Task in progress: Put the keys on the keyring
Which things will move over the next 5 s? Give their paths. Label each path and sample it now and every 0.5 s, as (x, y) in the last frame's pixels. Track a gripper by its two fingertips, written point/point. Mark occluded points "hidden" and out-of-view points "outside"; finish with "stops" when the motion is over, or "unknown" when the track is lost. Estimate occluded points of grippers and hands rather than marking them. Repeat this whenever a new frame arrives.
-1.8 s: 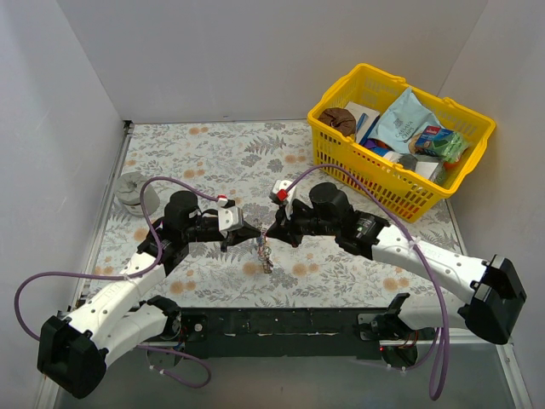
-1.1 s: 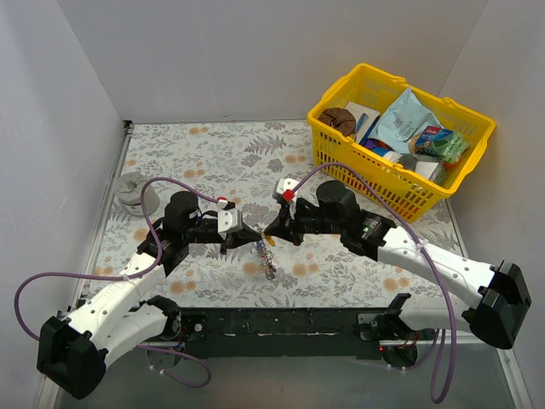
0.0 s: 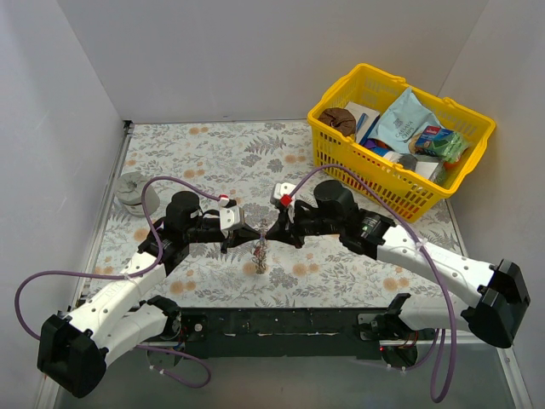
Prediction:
robot's right gripper: (265, 236)/(265, 236) (265, 236)/(265, 236) (263, 236)/(263, 236) (264, 233)/(264, 233) (264, 231)/(264, 231) (265, 229)/(265, 229) (263, 227)/(263, 227) (265, 227)/(265, 227) (263, 233)/(263, 232) (271, 245)/(279, 219) (263, 253)/(263, 237)

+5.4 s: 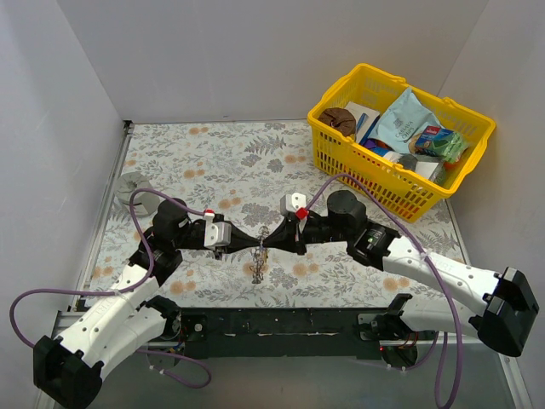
large metal keyring with keys: (261, 254) (263, 253) (273, 252) (275, 252) (272, 251) stops
key with yellow tag: (265, 251) (270, 247) (276, 248) (279, 248) (280, 248) (280, 247) (281, 246) (279, 243) (274, 237) (274, 240) (279, 243)
robot's left gripper: (261, 242)/(261, 244) (261, 234)/(261, 247) (265, 225)/(265, 237) (272, 234)/(271, 242) (274, 232)/(274, 239) (273, 232)/(273, 237) (273, 234)/(273, 236) (271, 235)/(271, 237) (269, 228)/(269, 230) (267, 226)/(268, 229) (268, 231)/(269, 233)
robot's right gripper: (262, 243)/(262, 243) (264, 238)/(264, 238) (269, 240)/(269, 240) (271, 239)/(271, 239) (272, 240)/(272, 240) (272, 238)/(272, 238) (273, 237)/(273, 237) (279, 232)/(285, 213) (275, 234)/(282, 213) stops

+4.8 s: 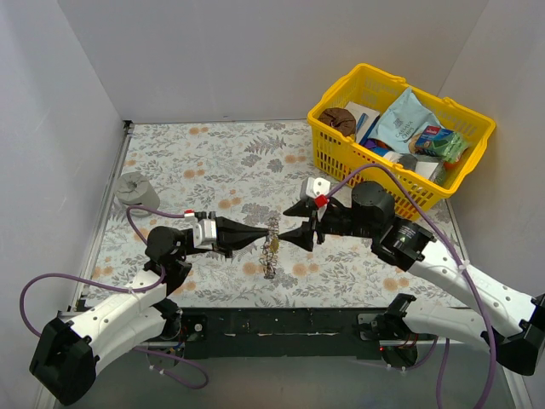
robot's left gripper: (268, 230)/(268, 232) (268, 231)/(269, 234) (268, 231)/(269, 234) (268, 232)/(269, 234) (268, 233)/(269, 235) (268, 233)/(268, 235) (267, 233)/(268, 235) (268, 234)/(268, 236) (268, 234)/(268, 237) (269, 231)/(269, 238) (274, 215)/(274, 232)
robot's right gripper: (278, 235)/(283, 213) (277, 238)/(279, 221) (274, 239)/(275, 230) (274, 235)/(274, 235) (273, 236)/(273, 236) (272, 241)/(273, 233) (280, 240)/(281, 222) (273, 240)/(273, 229) (270, 238)/(270, 235) (271, 239)/(271, 239) (276, 237)/(276, 237)

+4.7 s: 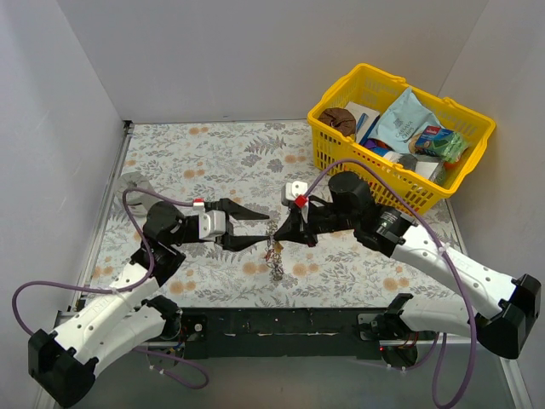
large metal keyring with keys: (275, 251) (279, 251) (276, 250) (279, 249) (282, 248) (281, 246) (278, 241) (276, 240) (273, 240) (268, 240) (277, 243)
key with yellow tag: (278, 247) (286, 249) (284, 246) (285, 245) (286, 243) (285, 240) (281, 234) (278, 232) (276, 234) (274, 238) (280, 236)
robot's left gripper: (269, 217)/(271, 235) (275, 223)/(275, 234) (279, 234)/(279, 239) (281, 235)/(281, 237) (282, 233)/(282, 236) (278, 225)/(278, 227) (272, 217)/(273, 220) stops
robot's right gripper: (273, 237)/(273, 237) (280, 239)/(280, 239) (279, 236)/(279, 236) (281, 238)/(281, 238) (284, 235)/(285, 223) (292, 234)/(291, 221) (289, 238)/(288, 224) (279, 237)/(278, 229) (278, 232)/(278, 232) (274, 238)/(274, 238) (281, 241)/(282, 222)

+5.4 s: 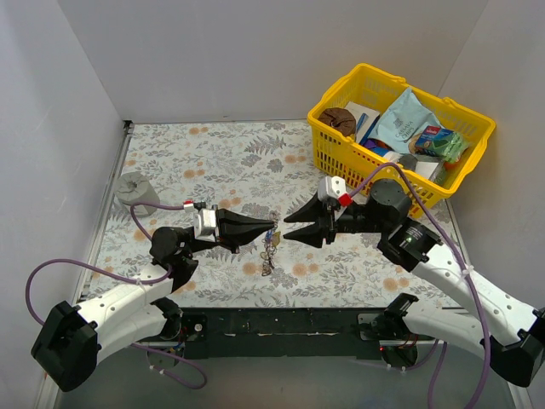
large metal keyring with keys: (272, 243) (270, 242) (272, 243) (275, 244) (275, 246) (279, 242) (282, 243) stops
key with yellow tag: (276, 238) (275, 239) (275, 239) (277, 240) (279, 241) (285, 236) (291, 236) stops
robot's left gripper: (273, 222)/(274, 224) (274, 223)/(274, 225) (273, 223)/(274, 225) (273, 223)/(274, 225) (273, 213)/(276, 230) (283, 214)/(284, 229) (286, 224)/(287, 232) (288, 224)/(289, 233) (287, 219)/(288, 225) (287, 222)/(288, 227) (288, 226)/(288, 228)
robot's right gripper: (283, 235)/(283, 221) (277, 230)/(277, 220) (274, 228)/(274, 228) (274, 228)/(274, 228) (278, 231)/(278, 231) (280, 225)/(280, 225) (288, 227)/(288, 227) stops

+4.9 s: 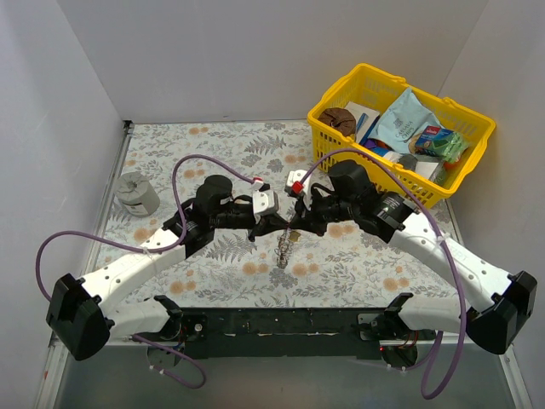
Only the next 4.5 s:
large metal keyring with keys: (284, 241) (285, 242) (285, 242) (282, 237) (280, 238) (276, 238) (284, 242) (294, 241) (301, 247) (297, 256)
key with yellow tag: (295, 235) (290, 235) (291, 233) (289, 229) (287, 231) (284, 234) (286, 236) (293, 237) (294, 247) (288, 256)
robot's left gripper: (288, 225)/(288, 227) (287, 224)/(288, 227) (285, 220)/(286, 222) (285, 219)/(286, 222) (285, 220)/(285, 222) (285, 221)/(285, 224) (284, 222)/(285, 224) (294, 224)/(295, 226) (293, 227)/(294, 228) (266, 219)/(284, 238)
robot's right gripper: (289, 226)/(289, 226) (294, 228)/(299, 211) (292, 236)/(296, 215) (291, 227)/(291, 227) (291, 230)/(291, 230) (288, 232)/(288, 232) (291, 243)/(293, 228) (296, 246)/(303, 217) (298, 247)/(306, 218) (298, 249)/(306, 220)

